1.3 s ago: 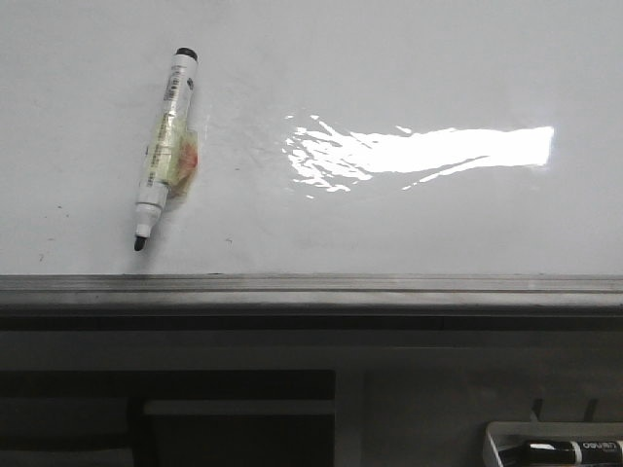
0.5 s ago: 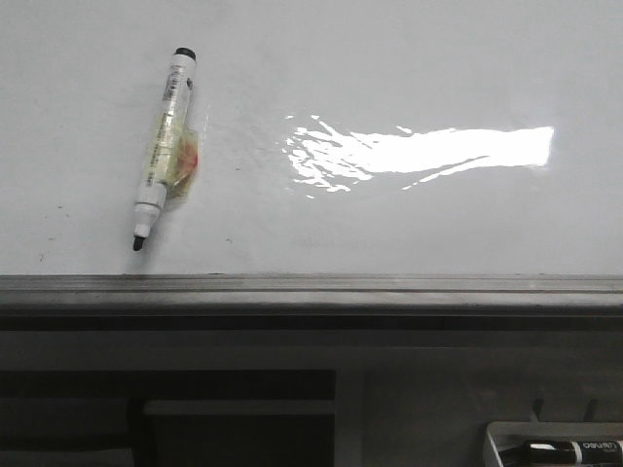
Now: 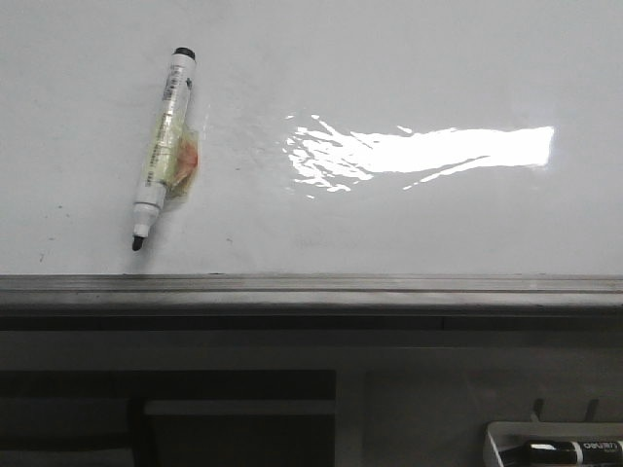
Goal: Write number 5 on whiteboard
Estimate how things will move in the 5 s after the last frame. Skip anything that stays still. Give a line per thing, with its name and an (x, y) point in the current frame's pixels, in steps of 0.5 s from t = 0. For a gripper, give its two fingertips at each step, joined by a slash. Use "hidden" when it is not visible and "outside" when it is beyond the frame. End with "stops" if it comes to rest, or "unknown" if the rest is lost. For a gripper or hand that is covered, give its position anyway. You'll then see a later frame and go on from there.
white marker with taped red magnet: (166, 148) (166, 146) (166, 144) (165, 143) (165, 143) (178, 148) (250, 179) (238, 180) (247, 198) (238, 218) (236, 239)
left gripper: outside outside outside (19, 105)/(0, 126) (168, 171)/(102, 182) (195, 198)/(161, 202) (228, 266)/(209, 219) (193, 261)/(190, 199) (207, 275)/(199, 213) (193, 299)/(193, 224) (190, 284)/(200, 191)
right gripper: outside outside outside outside outside outside outside (304, 131)/(336, 122) (187, 191)/(258, 172) (199, 207)/(246, 192) (201, 219)/(240, 208)

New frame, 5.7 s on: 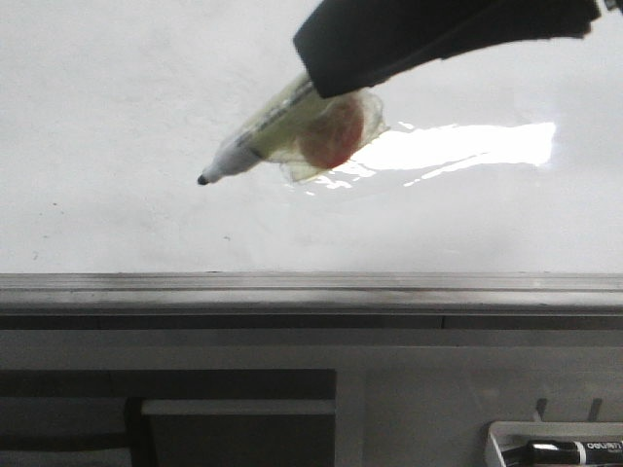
white marker with taped red magnet: (308, 113) (325, 94) (342, 76) (352, 83) (358, 107) (354, 134) (343, 162) (339, 48) (351, 61) (359, 53) (376, 30)
right gripper: (308, 68)/(336, 76) (322, 58)/(348, 64) (337, 49)/(359, 52) (346, 59)/(368, 60) (352, 82)/(374, 82) (346, 108)/(369, 107) (331, 135)/(357, 133) (337, 17)/(361, 18) (346, 32)/(369, 34) (348, 34)/(371, 35) outside

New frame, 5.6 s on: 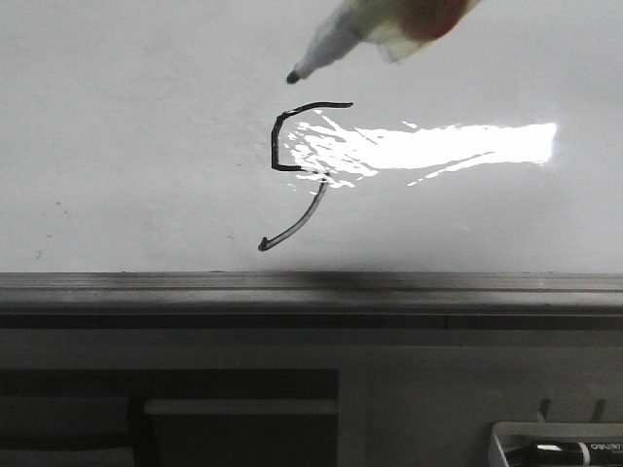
white marker with taped red magnet: (397, 3) hidden hidden hidden hidden (216, 56) (222, 55) (222, 24) (200, 30) (179, 45) (181, 47)
left gripper: outside outside outside outside outside (173, 154)/(167, 63) (181, 148)/(173, 63) (225, 82)/(194, 59) (217, 79)/(180, 79) (197, 95)/(161, 100) (203, 97)/(166, 103)
right gripper: outside outside outside outside outside (203, 27)/(249, 10) (196, 38)/(252, 14) outside outside outside outside

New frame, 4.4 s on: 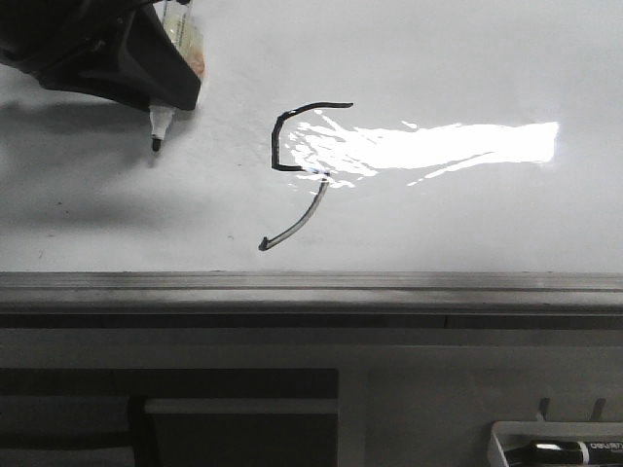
white marker with taped red magnet: (178, 45) (181, 46) (184, 51) (191, 60) (183, 64) (179, 65) stops
left gripper: (197, 94)/(161, 99) (201, 96)/(165, 102) (210, 96)/(169, 105) (224, 92)/(161, 102) (241, 62)/(153, 95) outside outside outside outside outside outside

